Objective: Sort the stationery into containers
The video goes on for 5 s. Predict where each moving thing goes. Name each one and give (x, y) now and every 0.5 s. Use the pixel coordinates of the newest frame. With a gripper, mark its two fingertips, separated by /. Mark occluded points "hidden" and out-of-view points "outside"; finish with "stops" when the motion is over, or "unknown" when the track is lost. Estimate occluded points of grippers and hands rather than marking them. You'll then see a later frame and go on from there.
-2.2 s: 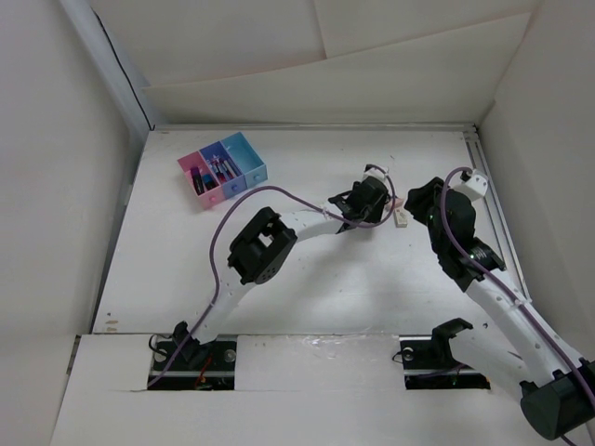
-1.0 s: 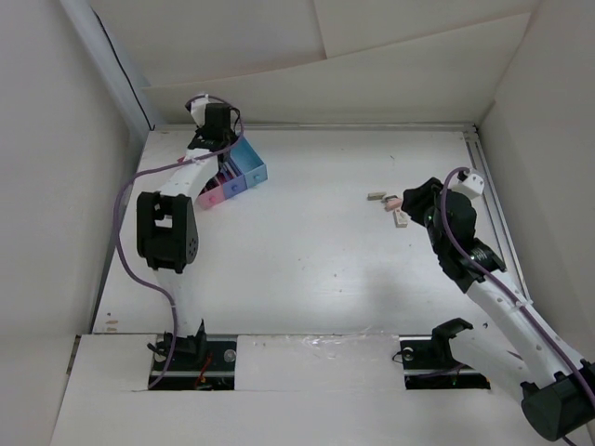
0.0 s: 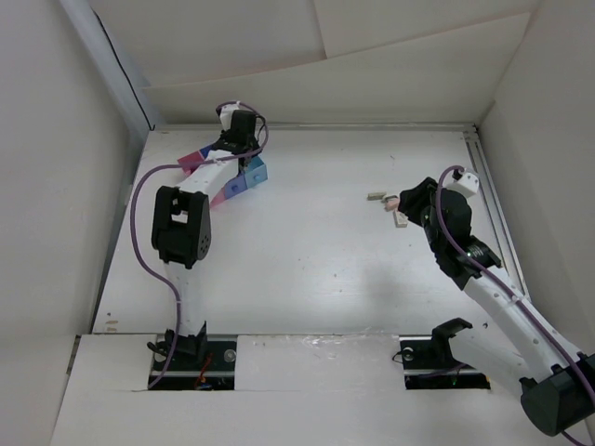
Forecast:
grey-beige eraser: (377, 196) (377, 196) (377, 196) (377, 196) (377, 194) hidden hidden hidden hidden hidden (252, 167)
robot's left gripper: (246, 152)/(252, 149) (359, 177)/(366, 179) (354, 183)/(369, 189) (361, 187)/(373, 194) (370, 194)/(374, 196) (354, 197)/(357, 199) (250, 146)/(253, 144) (248, 148)/(250, 146) (240, 156)/(245, 152) (248, 157)/(257, 152) (367, 197)/(376, 197)
robot's right gripper: (403, 192)/(416, 198) (419, 192)/(419, 192) (415, 192)/(420, 194) (414, 192)/(419, 195) (412, 193)/(417, 196) (411, 193)/(417, 196) (410, 193)/(415, 196) (406, 194)/(412, 197) (403, 193)/(416, 200) (404, 193)/(420, 203) (422, 191)/(427, 195)

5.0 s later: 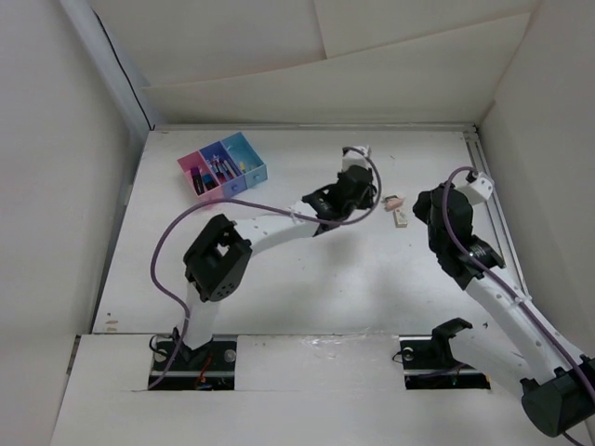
small white box: (401, 218) hidden hidden hidden hidden hidden hidden hidden hidden (253, 164) (253, 164)
robot's left gripper: (364, 191)/(371, 192) (384, 233)/(402, 237) (387, 222)/(408, 226) (390, 217)/(407, 220) (387, 218)/(395, 220) (351, 231)/(359, 232) (267, 169)/(275, 165) (244, 154)/(251, 149) (238, 160)/(252, 151) (306, 163)/(322, 161) (358, 205)/(382, 213)
robot's right gripper: (423, 192)/(425, 194) (427, 185)/(440, 196) (422, 186)/(436, 197) (422, 186)/(436, 196) (421, 186)/(435, 196) (420, 186)/(435, 196) (417, 186)/(431, 196) (416, 187)/(430, 196) (415, 187)/(429, 196) (423, 191)/(426, 193) (418, 186)/(434, 197)

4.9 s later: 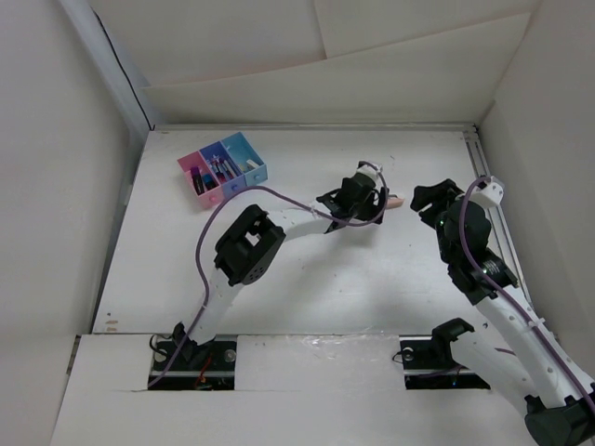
robot's left gripper: (359, 206)/(382, 213) (375, 202)/(401, 214) (374, 196)/(401, 208) (377, 195)/(402, 206) (386, 198)/(398, 203) (370, 205)/(381, 209) (342, 218)/(360, 220) (342, 212)/(361, 215) (339, 211)/(348, 213) (277, 150)/(286, 146) (247, 145)/(255, 140)
robot's right gripper: (418, 187)/(433, 197) (415, 185)/(436, 199) (414, 184)/(437, 199) (413, 184)/(437, 200) (413, 184)/(436, 199) (412, 184)/(435, 199) (409, 185)/(433, 199) (407, 185)/(430, 199) stops

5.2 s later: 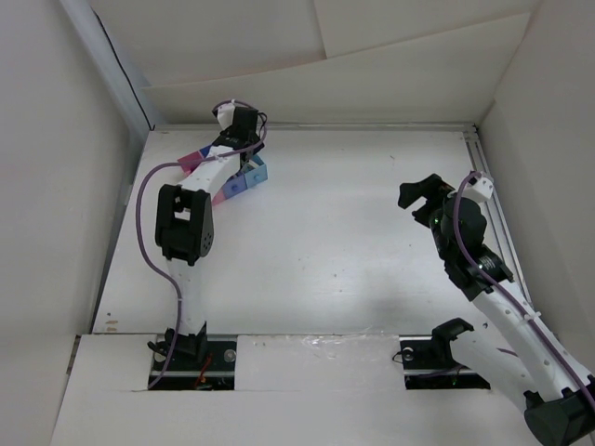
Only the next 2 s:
robot's left gripper: (247, 150)/(254, 145) (241, 152)/(252, 145) (235, 155)/(252, 143) (216, 136)/(244, 114) (198, 195)/(225, 176)

